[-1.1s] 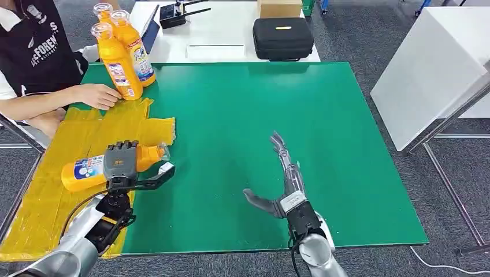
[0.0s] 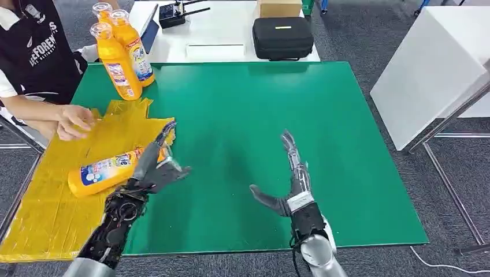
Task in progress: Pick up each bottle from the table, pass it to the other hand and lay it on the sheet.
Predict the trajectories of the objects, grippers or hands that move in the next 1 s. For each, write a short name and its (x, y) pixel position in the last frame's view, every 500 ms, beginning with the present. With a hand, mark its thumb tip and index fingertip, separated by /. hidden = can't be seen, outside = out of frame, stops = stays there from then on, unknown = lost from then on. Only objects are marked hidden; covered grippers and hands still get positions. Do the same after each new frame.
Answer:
left robot hand: (191, 168)/(175, 122) (183, 178)/(175, 119) (189, 184)/(182, 123)
right robot hand: (250, 187)/(286, 130) (273, 182)/(319, 128) (285, 185)/(331, 131)
person's hand: (95, 121)/(90, 129) (102, 136)/(90, 147) (105, 134)/(93, 153)

